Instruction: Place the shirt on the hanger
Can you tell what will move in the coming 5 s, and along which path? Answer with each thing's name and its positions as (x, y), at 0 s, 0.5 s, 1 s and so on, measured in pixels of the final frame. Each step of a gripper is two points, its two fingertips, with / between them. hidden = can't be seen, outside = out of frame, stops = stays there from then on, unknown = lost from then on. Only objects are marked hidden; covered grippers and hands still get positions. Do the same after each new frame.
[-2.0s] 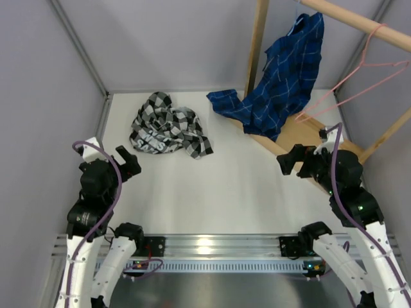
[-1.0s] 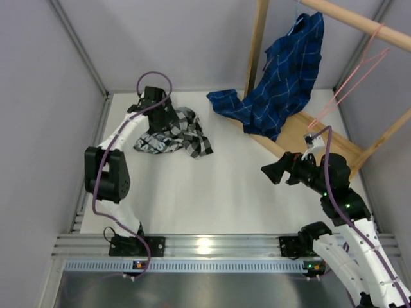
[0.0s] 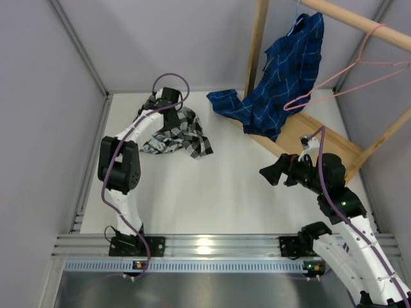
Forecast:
black and white checked shirt: (171, 128) (174, 122) (219, 178) (222, 185) (221, 184) (220, 183) (219, 180) (219, 179) (227, 187) (232, 194) (231, 196)
robot's left gripper: (171, 127)/(175, 126) (190, 121)/(190, 121) (202, 192)/(203, 192) (194, 203)/(208, 205) (202, 183)/(221, 192) (217, 196)/(217, 196) (217, 175)/(217, 175) (209, 145)/(209, 145) (181, 91)/(181, 91) (217, 156)/(217, 156) (234, 163)/(234, 163)
robot's right gripper: (261, 170)/(278, 167) (259, 169)/(276, 167) (249, 179)/(263, 176) (235, 206)/(248, 199) (237, 210)/(238, 210) (237, 200)/(240, 198) (230, 212)/(242, 202) (224, 176)/(224, 176) (255, 106)/(256, 106) (273, 163)/(275, 162) (254, 160)/(270, 153)

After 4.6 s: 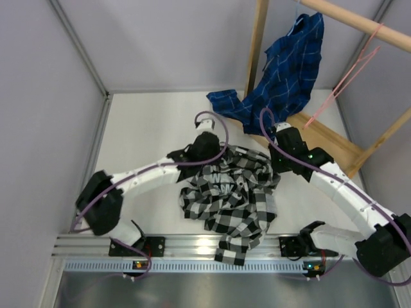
black and white checked shirt: (231, 194) (231, 196) (230, 198) (230, 195) (232, 197) (228, 191) (205, 183) (201, 187) stops
robot's left gripper: (222, 154)/(222, 154) (235, 164)/(235, 164) (227, 170)/(227, 170) (180, 151)/(202, 149) (185, 174)/(198, 172) (175, 154)/(175, 154) (131, 142)/(131, 142) (150, 164)/(170, 154) (207, 154)/(227, 156) (213, 162)/(226, 164) (215, 160)/(229, 163)
robot's right gripper: (272, 165)/(277, 165) (252, 159)/(268, 152) (238, 157)/(245, 150) (261, 155)/(261, 154) (267, 158)/(267, 158) (266, 159)/(266, 159) (248, 150)/(248, 150) (239, 153)/(240, 153) stops

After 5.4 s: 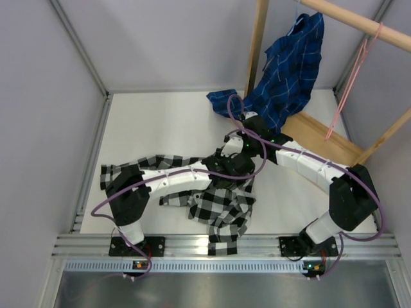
pink wire hanger: (352, 78) (350, 77) (352, 78) (351, 77) (351, 78) (352, 77) (354, 76) (343, 74) (274, 137) (266, 169) (254, 174)
robot's left gripper: (218, 166)/(227, 168) (218, 161)/(218, 161) (218, 166)/(218, 166) (215, 170)/(215, 170) (216, 175)/(216, 175) (216, 176)/(216, 176) (217, 178)/(217, 178) (216, 175)/(216, 175) (206, 156)/(206, 156) (204, 154)/(204, 154) (210, 157)/(210, 157)
robot's right gripper: (239, 152)/(239, 152) (239, 153)/(239, 153) (233, 150)/(253, 145) (299, 111)/(327, 108) (321, 98)/(343, 104) (334, 110)/(338, 111) (341, 107)/(342, 107) (340, 97)/(340, 97) (287, 172)/(287, 172) (281, 193)/(281, 193) (267, 195)/(267, 194)

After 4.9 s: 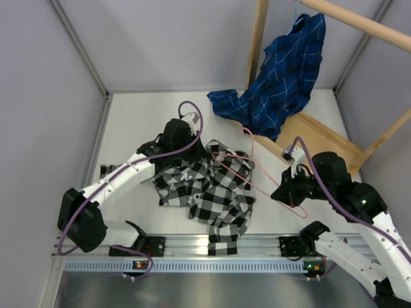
pink wire hanger: (258, 175) (233, 167) (225, 160) (225, 162) (231, 161) (234, 163) (234, 172) (232, 175) (230, 174) (222, 160) (217, 144)
robot's left gripper: (208, 155)/(208, 155) (212, 164)/(212, 164) (197, 154)/(197, 154) (211, 157)/(211, 157) (189, 123)/(212, 144) (209, 124)/(214, 154) (220, 136)/(218, 160) (221, 144)/(218, 166) (217, 165)/(217, 167) (209, 154)/(209, 156) (206, 140)/(207, 142)
robot's right gripper: (271, 196)/(271, 195) (239, 188)/(240, 188) (231, 181)/(231, 180) (229, 178)/(229, 177) (233, 176)/(233, 176) (237, 178)/(237, 178) (239, 188)/(240, 187) (238, 192)/(238, 191) (237, 189)/(237, 188) (247, 187)/(258, 168) (238, 190)/(244, 186)

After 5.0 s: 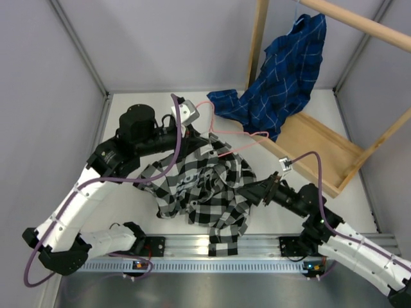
black and white checked shirt: (203, 185) (204, 185) (207, 187) (209, 188) (210, 185) (209, 179) (211, 171) (212, 184) (218, 199) (222, 195) (230, 184)
pink wire hanger: (217, 142) (216, 144) (213, 152) (210, 159) (213, 153) (221, 141) (224, 133) (228, 160) (238, 186) (245, 182) (255, 167)
robot's left gripper: (206, 140)/(207, 142) (207, 139)/(208, 141) (202, 146)/(203, 147) (195, 167)/(196, 169) (203, 167)/(205, 169) (210, 147)/(212, 148) (216, 126)/(217, 127) (224, 163)/(224, 165) (231, 180)/(230, 182) (232, 157)/(231, 181) (173, 150)/(191, 160)
robot's right gripper: (237, 189)/(243, 185) (230, 182)/(234, 182) (250, 156)/(251, 156) (259, 143)/(260, 143) (261, 133)/(262, 133) (248, 143)/(249, 143) (235, 167)/(241, 165) (273, 183)/(280, 160) (230, 179)/(229, 167) (230, 163)/(230, 162) (255, 132)/(255, 132)

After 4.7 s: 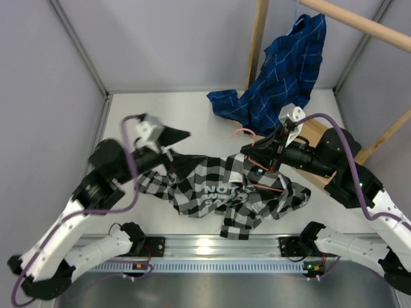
black and white checked shirt: (225, 189) (234, 181) (239, 174) (236, 172) (237, 175) (240, 182) (241, 184) (240, 184) (239, 184) (239, 188) (241, 192)
pink wire hanger: (251, 173) (258, 162) (258, 152) (248, 145) (248, 147) (250, 155) (254, 160) (253, 160) (253, 160) (252, 167) (254, 173)
robot's left gripper: (191, 134)/(206, 155) (183, 166)/(199, 174) (177, 152)/(177, 152) (169, 154)/(169, 154) (178, 134)/(197, 145) (231, 133)/(231, 158) (235, 149)/(231, 164) (238, 159)/(238, 159) (238, 158)/(238, 159) (236, 166)/(236, 167) (236, 168)/(235, 169)
robot's right gripper: (241, 149)/(241, 148) (256, 127)/(257, 127) (261, 129)/(262, 128) (269, 131)/(270, 131) (265, 130)/(266, 130) (264, 142)/(265, 141) (264, 144)/(265, 144) (259, 143)/(259, 143) (263, 156)/(275, 140) (285, 193)/(295, 169) (273, 185)/(273, 184)

